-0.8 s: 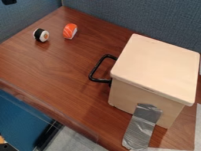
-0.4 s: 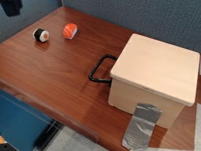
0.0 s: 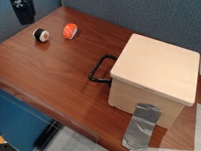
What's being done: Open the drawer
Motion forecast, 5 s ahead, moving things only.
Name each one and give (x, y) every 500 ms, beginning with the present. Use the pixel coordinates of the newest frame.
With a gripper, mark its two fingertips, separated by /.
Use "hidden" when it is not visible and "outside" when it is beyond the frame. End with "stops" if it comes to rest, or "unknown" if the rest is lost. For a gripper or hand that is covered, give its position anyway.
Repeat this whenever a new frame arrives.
wooden drawer with red front and black handle: (146, 78) (146, 78) (146, 78) (146, 78) (146, 78) (146, 78) (146, 78) (146, 78) (146, 78) (135, 75) (122, 70)
black robot gripper: (26, 24)/(30, 16) (43, 30)/(52, 32) (58, 36)/(71, 44) (69, 45)/(86, 53) (81, 54)/(101, 61) (82, 58)/(101, 65) (83, 61)/(102, 69) (88, 64)/(102, 69) (95, 65)/(100, 67) (86, 60)/(91, 62) (75, 55)/(80, 57)

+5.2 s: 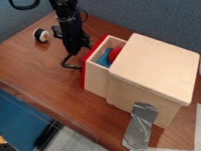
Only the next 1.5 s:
wooden drawer with red front and black handle: (117, 68) (105, 64) (100, 62) (98, 61)
black robot gripper: (70, 54)/(75, 55) (60, 47)/(65, 48) (56, 43)/(61, 45) (53, 40)/(64, 42)

